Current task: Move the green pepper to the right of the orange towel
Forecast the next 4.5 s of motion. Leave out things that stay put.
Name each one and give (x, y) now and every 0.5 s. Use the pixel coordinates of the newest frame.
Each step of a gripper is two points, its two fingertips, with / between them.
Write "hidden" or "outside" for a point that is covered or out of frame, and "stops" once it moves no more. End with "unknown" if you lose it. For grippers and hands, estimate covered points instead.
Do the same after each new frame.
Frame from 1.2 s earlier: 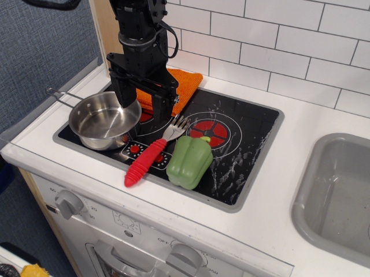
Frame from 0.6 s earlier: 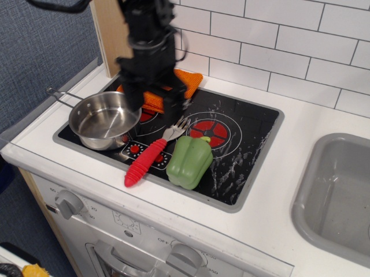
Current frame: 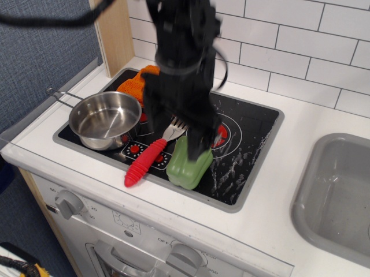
green bell pepper: (190, 162) (190, 162) (190, 162) (190, 162) (192, 160) (200, 146) (209, 126) (223, 108) (243, 100) (246, 98)
black robot gripper: (155, 132)/(194, 160) (133, 175)/(171, 198) (131, 192)/(171, 210) (145, 189)/(186, 208) (160, 175)/(201, 198) (171, 158)/(211, 178) (183, 138)/(220, 156) (199, 121)/(233, 136) (219, 117)/(252, 129) (216, 105)/(252, 116)

